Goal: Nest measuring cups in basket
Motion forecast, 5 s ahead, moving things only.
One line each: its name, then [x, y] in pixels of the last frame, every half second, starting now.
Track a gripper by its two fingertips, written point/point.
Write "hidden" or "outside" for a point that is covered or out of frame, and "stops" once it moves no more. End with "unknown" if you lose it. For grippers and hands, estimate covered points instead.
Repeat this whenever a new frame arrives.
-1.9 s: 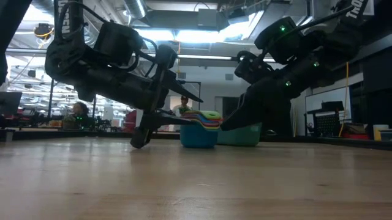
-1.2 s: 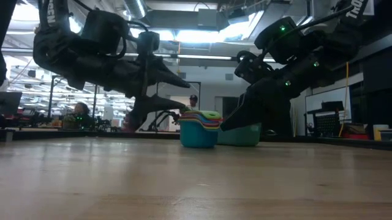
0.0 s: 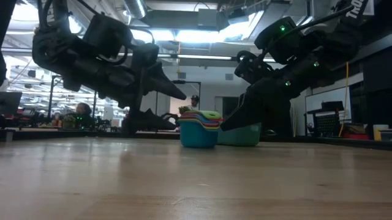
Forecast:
stack of colorful measuring cups: [200, 129] [199, 129] [193, 129] [189, 129] stops
robot's left gripper: [176, 126]/[185, 99] [179, 124]/[190, 96] [181, 128]/[193, 101] [180, 129]/[193, 102] [180, 129]/[193, 102] [179, 131]/[192, 103] [188, 126]/[202, 96] [188, 132]/[205, 105] stops
robot's right gripper: [222, 128]/[222, 127] [219, 126]/[220, 126] [205, 120]/[207, 120] [207, 123]/[208, 123] [206, 121]/[207, 121] [203, 117]/[205, 117] [208, 125]/[209, 124] [208, 125]/[209, 124] [203, 117]/[204, 117] [208, 125]/[209, 123] [195, 130]/[196, 129]

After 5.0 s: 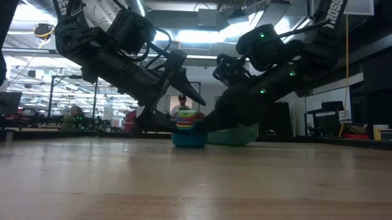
stack of colorful measuring cups: [189, 129] [187, 128] [188, 127] [189, 127] [189, 126] [198, 112] [223, 76] [216, 101] [231, 106] [235, 111] [234, 113]
robot's left gripper: [188, 131]/[204, 105] [189, 130]/[203, 107] [189, 129]/[201, 111] [190, 127]/[199, 114] [192, 124]/[198, 116] [201, 109]/[205, 101] [224, 69]/[225, 61] [216, 90]/[217, 83] [229, 94]/[230, 87] [234, 102]/[235, 95] [234, 106]/[235, 99]
robot's right gripper: [195, 130]/[196, 129] [190, 129]/[190, 128] [209, 129]/[207, 128] [223, 121]/[220, 120] [228, 120]/[226, 119] [241, 104]/[239, 102] [245, 93]/[245, 90] stops

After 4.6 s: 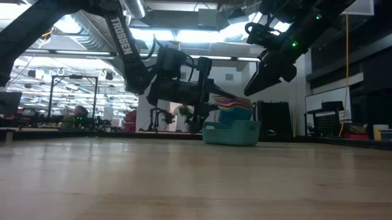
stack of colorful measuring cups: [235, 112] [234, 113] [233, 114] [232, 115] [232, 116] [231, 119] [228, 124] [225, 126] [222, 127] [221, 126] [219, 128]
robot's left gripper: [234, 103]/[235, 96] [234, 106]/[235, 99] [233, 108]/[235, 96] [233, 110]/[235, 94] [232, 109]/[235, 94] [233, 110]/[236, 95] [229, 117]/[233, 102] [225, 122]/[230, 107] [224, 123]/[229, 108] [219, 121]/[225, 107] [212, 124]/[218, 110]

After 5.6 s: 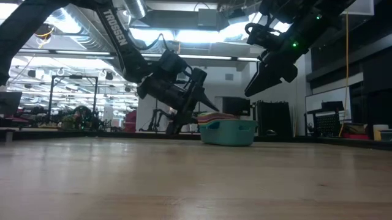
robot's left gripper: [212, 123]/[218, 110] [212, 123]/[218, 109] [207, 128]/[216, 111] [206, 123]/[214, 106] [204, 122]/[212, 104] [198, 125]/[206, 109] [180, 74]/[184, 58] [125, 1]/outside [105, 19]/[88, 5] [99, 38]/[81, 28] [98, 47]/[82, 38]

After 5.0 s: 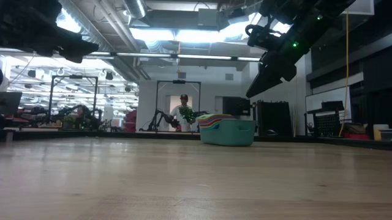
robot's left gripper: [98, 47]/[82, 38] [103, 56]/[89, 49] [105, 59]/[94, 53] stops
robot's right gripper: [248, 96]/[249, 94] [248, 96]/[249, 94] [230, 56]/[229, 63] outside outside/[293, 6] [302, 30]/[294, 40] [314, 25]/[305, 36] [323, 27]/[313, 38] [324, 33]/[314, 42] [313, 50]/[305, 57] [313, 51]/[305, 57]

